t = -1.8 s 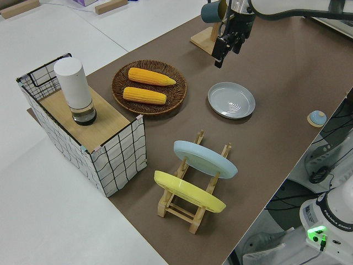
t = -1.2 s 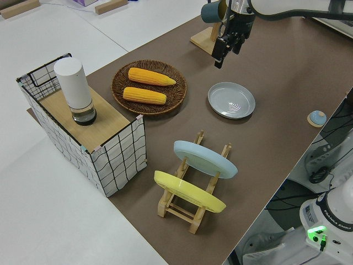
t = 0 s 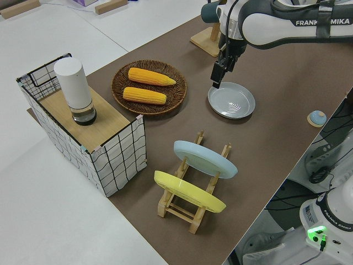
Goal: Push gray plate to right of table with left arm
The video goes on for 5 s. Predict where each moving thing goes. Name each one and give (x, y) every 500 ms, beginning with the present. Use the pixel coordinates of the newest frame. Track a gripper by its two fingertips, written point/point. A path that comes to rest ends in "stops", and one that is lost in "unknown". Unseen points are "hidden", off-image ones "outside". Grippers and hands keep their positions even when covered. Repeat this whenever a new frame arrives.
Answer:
gray plate: (232, 100) (232, 100) (232, 100) (232, 100) (232, 100) (232, 100) (232, 101) (233, 103) (233, 105) (238, 99) (243, 93)
black robot gripper: (217, 87)/(230, 71) (216, 98)/(227, 83) (215, 109)/(225, 95) (217, 116)/(227, 101) (219, 124)/(229, 108) (220, 127)/(230, 111) (220, 128)/(230, 113) (222, 125)/(227, 116) (223, 121)/(225, 119) (230, 115)/(232, 112) (237, 109)/(238, 106)

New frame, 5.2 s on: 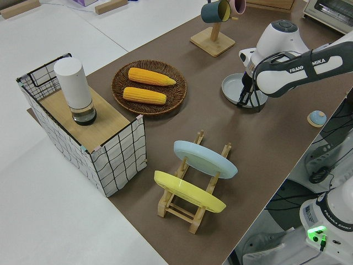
gray plate: (245, 91) (254, 81) (262, 71) (269, 63) (276, 57) (283, 52) (288, 49) (294, 47) stops
black robot gripper: (239, 107)/(241, 104) (250, 96)/(251, 93) (259, 86)/(260, 84) (268, 77)/(269, 75) (276, 71)/(277, 69) (283, 65)/(285, 63) (288, 63)/(289, 60) (293, 60)/(294, 58) (292, 58)/(295, 55) (289, 57)/(296, 52) (285, 50)/(293, 43)

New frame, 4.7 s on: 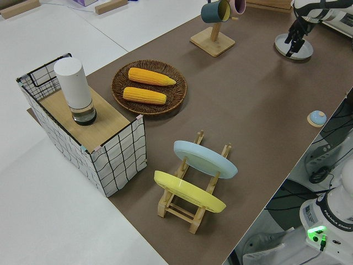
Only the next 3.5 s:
black robot gripper: (288, 56)/(297, 50) (282, 45)/(290, 37) (273, 34)/(281, 24) (261, 21)/(271, 10) (251, 23)/(264, 12) (241, 30)/(259, 17) (233, 44)/(252, 30) (229, 54)/(248, 39)

